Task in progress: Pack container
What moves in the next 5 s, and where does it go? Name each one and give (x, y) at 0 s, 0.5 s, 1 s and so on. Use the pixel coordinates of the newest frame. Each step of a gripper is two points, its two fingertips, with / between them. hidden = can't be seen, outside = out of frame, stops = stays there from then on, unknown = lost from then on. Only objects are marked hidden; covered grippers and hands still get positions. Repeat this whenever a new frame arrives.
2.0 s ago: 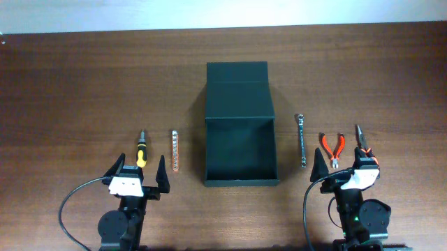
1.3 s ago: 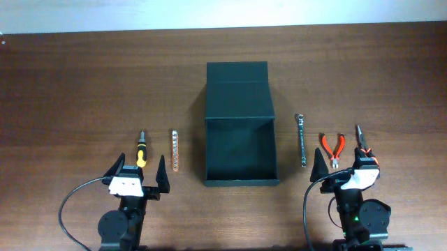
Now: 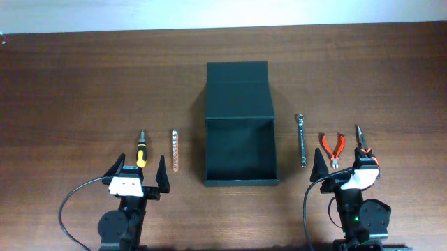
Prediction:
robot's right gripper: (319, 150)/(354, 149) (319, 150)/(354, 149) (319, 150)/(354, 149) (316, 151)/(351, 149) (306, 154)/(339, 146) (318, 121)/(356, 122) (308, 120)/(343, 123) (307, 119)/(342, 122) (297, 126)/(330, 125) (290, 123)/(323, 121) (289, 124)/(321, 125)

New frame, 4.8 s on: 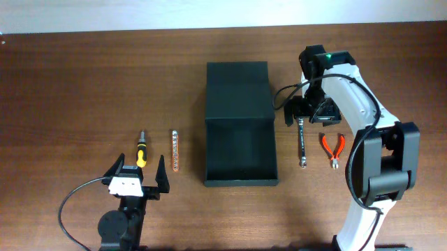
robot's right gripper: (290, 125)/(322, 125) (285, 128)/(317, 129) (284, 131)/(315, 132) (289, 139)/(321, 140) (291, 141)/(323, 141) (288, 133)/(320, 136) (289, 141)/(320, 142) (288, 142)/(318, 142) stops

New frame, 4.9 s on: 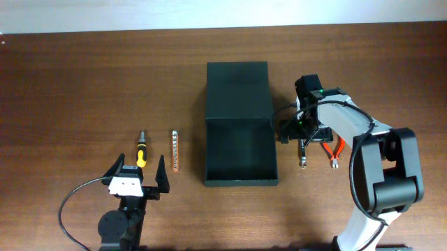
silver ring wrench: (302, 141) (302, 141) (301, 141) (306, 131) (311, 106) (275, 105) (255, 126) (249, 136) (246, 142) (244, 148) (241, 153)
robot's right gripper: (285, 140)/(315, 141) (291, 140)/(310, 140) (298, 140)/(302, 140) (303, 142)/(303, 142) (321, 96)/(321, 96) (270, 105)/(271, 105) (251, 129)/(251, 128) (248, 136)/(248, 135) (241, 138)/(242, 138) (244, 150)/(244, 150) (239, 154)/(240, 153)

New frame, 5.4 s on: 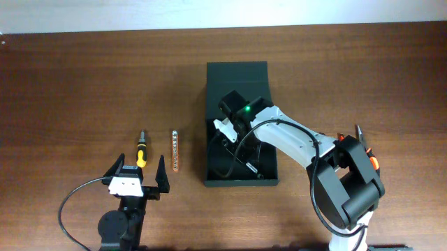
robot's right gripper: (239, 160)/(244, 155) (231, 165)/(251, 145) (242, 111)/(273, 91) (321, 100)/(366, 96) (315, 134)/(352, 132) (306, 141)/(339, 131) (312, 138)/(344, 129) (309, 151)/(339, 144) (309, 151)/(338, 143) (307, 153)/(336, 144) (306, 154)/(334, 145)

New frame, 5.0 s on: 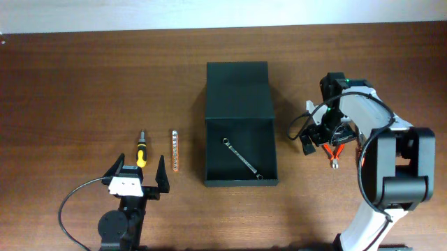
robot's right gripper: (306, 154)/(334, 145) (309, 152)/(337, 145) (311, 151)/(339, 145) (312, 151)/(338, 145) (313, 151)/(339, 144) (313, 152)/(339, 146) (314, 152)/(340, 145) (316, 151)/(338, 146) (321, 150)/(332, 148) (324, 149)/(330, 148) (327, 148)/(327, 148)

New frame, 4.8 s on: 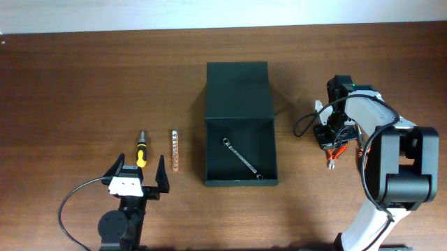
small red-handled cutting pliers: (335, 151) (313, 139) (291, 128) (268, 116) (255, 135) (254, 145) (255, 156) stops
robot's right gripper: (327, 148)/(327, 148) (327, 145)/(327, 145) (326, 101)/(326, 101) (261, 115)/(261, 115) (250, 138)/(250, 138) (246, 147)/(246, 147) (247, 157)/(247, 157) (244, 157)/(245, 156) (243, 164)/(249, 156) (227, 153)/(246, 130) (263, 93)/(297, 72)

